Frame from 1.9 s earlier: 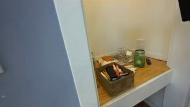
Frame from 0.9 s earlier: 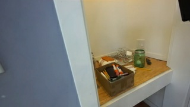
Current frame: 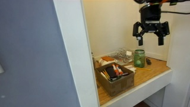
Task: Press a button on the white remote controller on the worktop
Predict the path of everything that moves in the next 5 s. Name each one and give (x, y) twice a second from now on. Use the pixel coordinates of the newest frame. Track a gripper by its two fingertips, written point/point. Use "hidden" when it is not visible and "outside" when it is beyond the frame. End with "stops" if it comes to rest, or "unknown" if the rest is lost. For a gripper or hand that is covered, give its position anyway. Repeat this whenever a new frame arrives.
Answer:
gripper: (162, 45)/(143, 46) (132, 53)/(123, 51) (127, 57)/(126, 57) (131, 58)/(131, 58) (132, 60)/(132, 60) (134, 67)/(134, 67) (133, 69)/(133, 69) (132, 71)/(132, 71) (133, 73)/(133, 73) stops

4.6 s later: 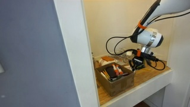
gripper: (132, 73)/(132, 73) (132, 73)/(132, 73) (132, 74)/(132, 74) (132, 74)/(132, 74) (132, 72)/(132, 72) (132, 63)/(131, 63) (137, 55)/(132, 53) (142, 45)/(132, 44) (143, 42)/(132, 44) stops

